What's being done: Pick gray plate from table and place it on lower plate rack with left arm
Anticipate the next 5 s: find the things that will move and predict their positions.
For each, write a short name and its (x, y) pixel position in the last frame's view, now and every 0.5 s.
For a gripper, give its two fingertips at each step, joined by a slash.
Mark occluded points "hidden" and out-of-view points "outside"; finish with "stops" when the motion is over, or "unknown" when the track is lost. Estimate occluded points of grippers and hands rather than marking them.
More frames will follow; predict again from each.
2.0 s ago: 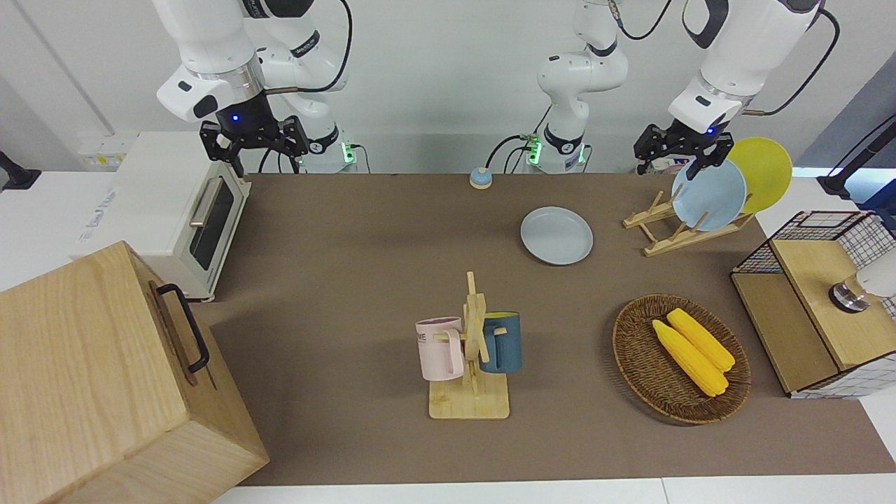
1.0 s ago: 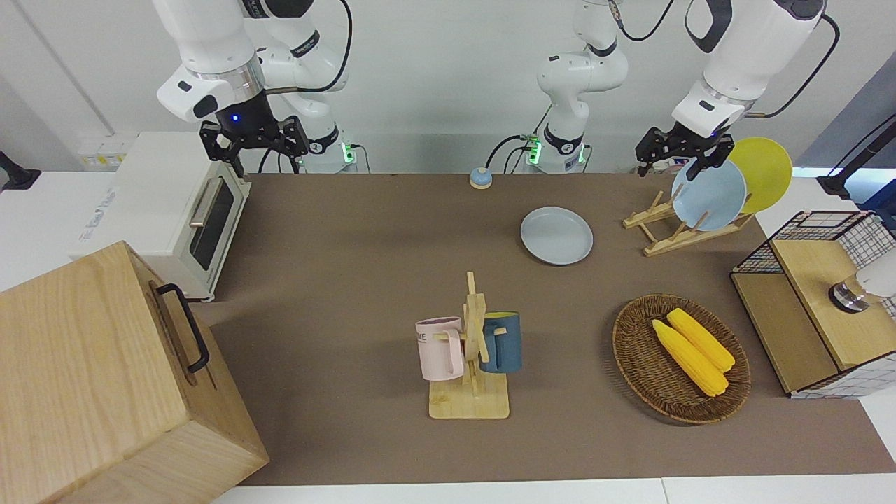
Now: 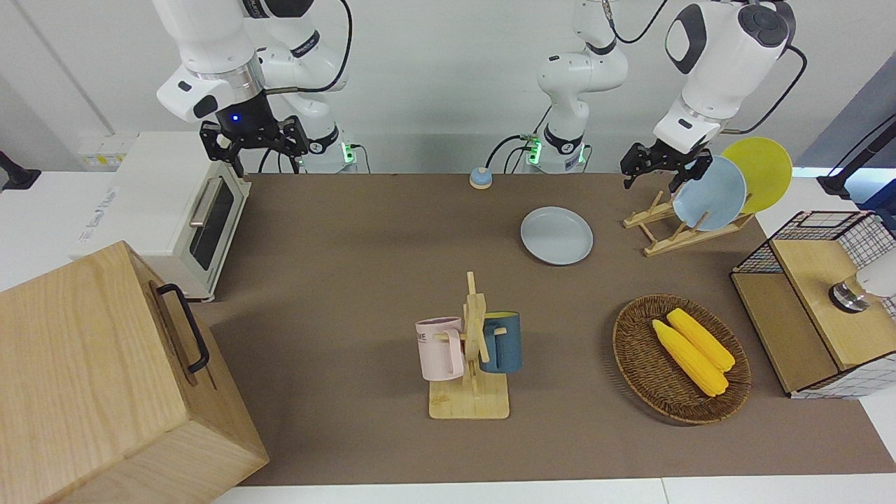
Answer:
right gripper: (626, 188)/(672, 192) (607, 205)/(650, 208) (590, 220)/(630, 223) (580, 230)/(619, 232) (578, 233)/(615, 236) (576, 235)/(613, 237) (571, 240)/(607, 243) (572, 244)/(598, 246) (578, 245)/(590, 246) (585, 240)/(590, 242) (597, 230)/(601, 232)

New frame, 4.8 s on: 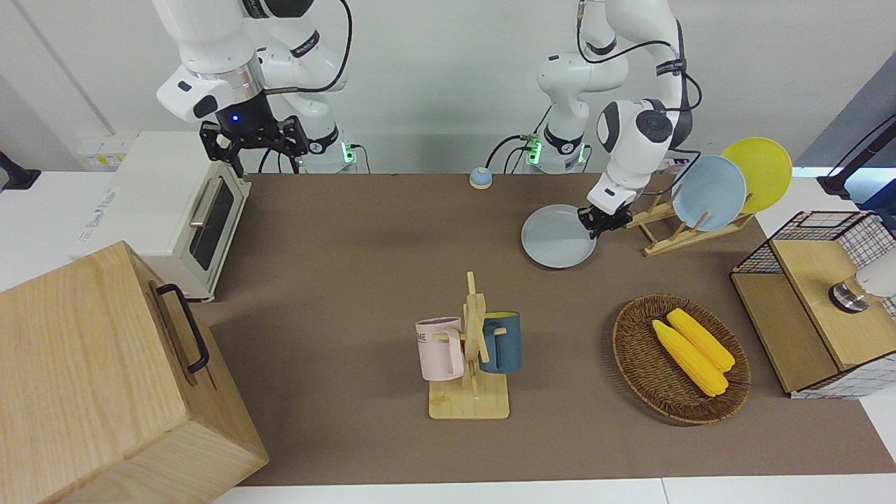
gray plate: (559, 235) (574, 227) (589, 206) (600, 190) (608, 183) (630, 177) (662, 174) (680, 172) (674, 186) (665, 200) (664, 203)
right gripper: (589, 235)/(594, 237) (607, 223)/(612, 224) (625, 201)/(629, 202) (638, 184)/(642, 186) (647, 176)/(651, 178) (668, 166)/(672, 167) (696, 155)/(700, 157) (712, 150)/(717, 151) (701, 163)/(705, 163) (688, 177)/(693, 175) (686, 180)/(690, 179)

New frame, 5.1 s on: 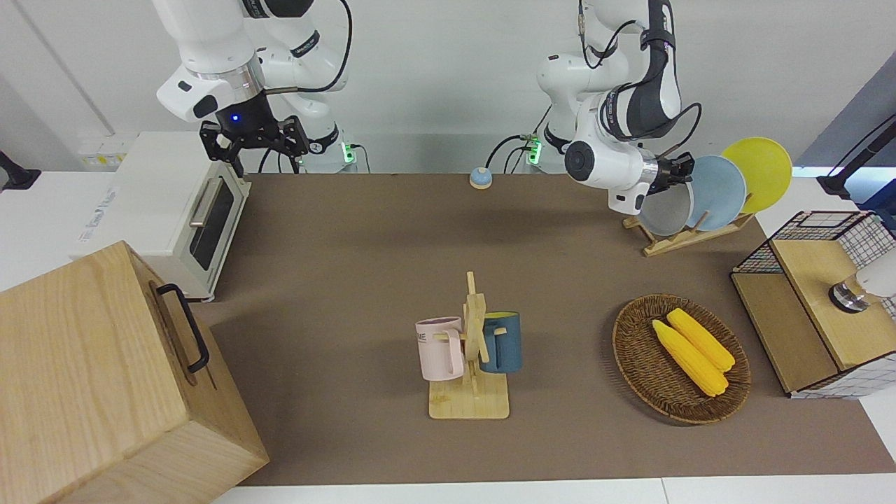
right gripper: (686, 181)/(690, 179) (688, 181)/(692, 179) (689, 181)/(693, 179) (689, 183)/(693, 182) (688, 186)/(692, 184) (685, 189)/(694, 184) (680, 194)/(698, 183) (674, 195)/(700, 181) (664, 189)/(697, 182) (645, 185)/(684, 181) (627, 182)/(671, 181)

